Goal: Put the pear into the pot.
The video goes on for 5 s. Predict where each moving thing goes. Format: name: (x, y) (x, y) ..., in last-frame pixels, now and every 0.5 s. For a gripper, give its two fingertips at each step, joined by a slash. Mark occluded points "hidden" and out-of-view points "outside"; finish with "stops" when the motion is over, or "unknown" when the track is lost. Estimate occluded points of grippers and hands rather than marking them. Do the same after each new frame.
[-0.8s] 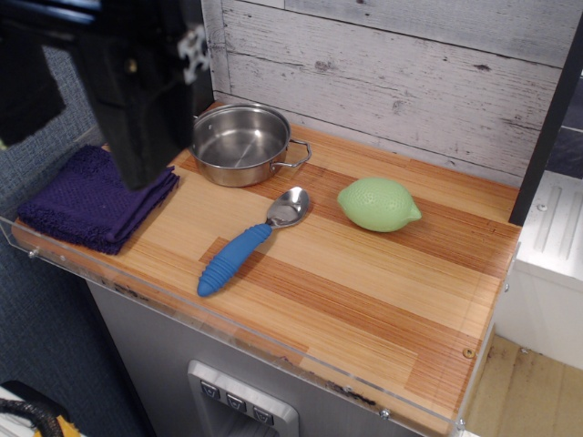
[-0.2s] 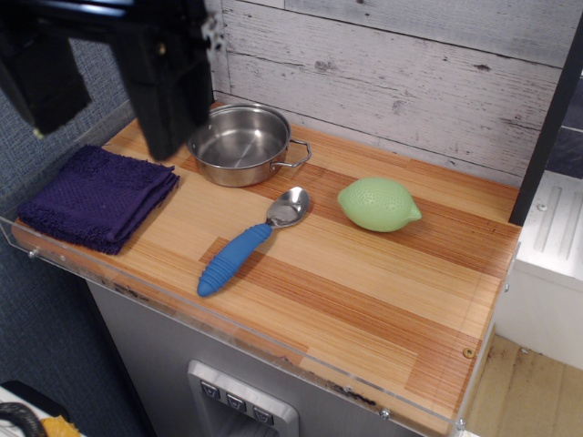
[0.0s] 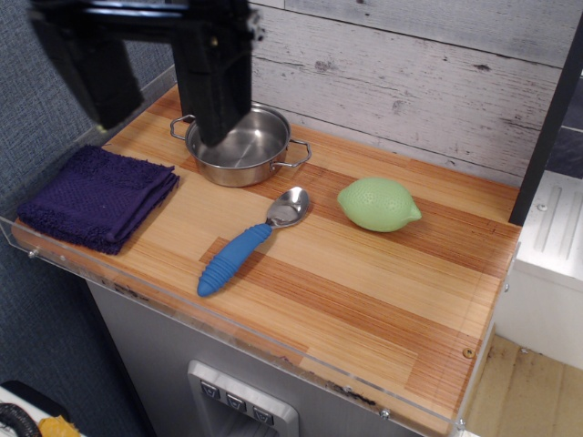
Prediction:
green toy fruit: (378, 205) (378, 205) (378, 205) (380, 204) (381, 204) (382, 211) (383, 212) (383, 213) (383, 207) (362, 128) (269, 90)
black robot gripper: (114, 124)/(216, 140) (217, 130)/(292, 147) (296, 140)/(350, 159) (337, 157)/(383, 178) (378, 175)/(416, 198) (362, 187)/(399, 208) (350, 198)/(385, 218) (348, 205)/(385, 225) (348, 202)/(386, 222) (322, 126)/(366, 143) (231, 89)/(276, 106)

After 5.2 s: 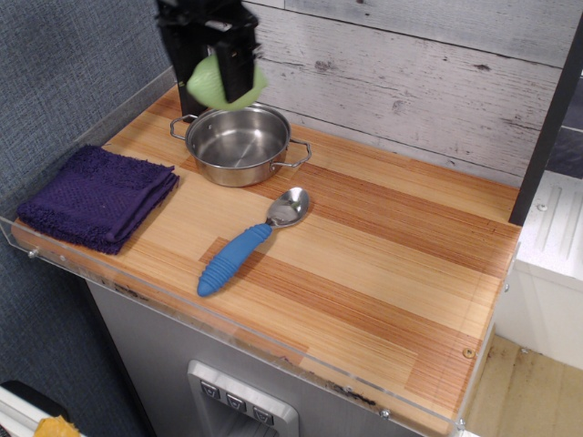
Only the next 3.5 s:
green toy fruit: (226, 83) (227, 99) (225, 118) (224, 138) stops
black robot gripper: (189, 83)/(234, 99) (195, 103)/(239, 116) (198, 119)/(244, 131) (201, 135)/(249, 145) (194, 122)/(247, 132) (184, 101)/(242, 112) (175, 80)/(237, 92) (189, 112)/(252, 128)

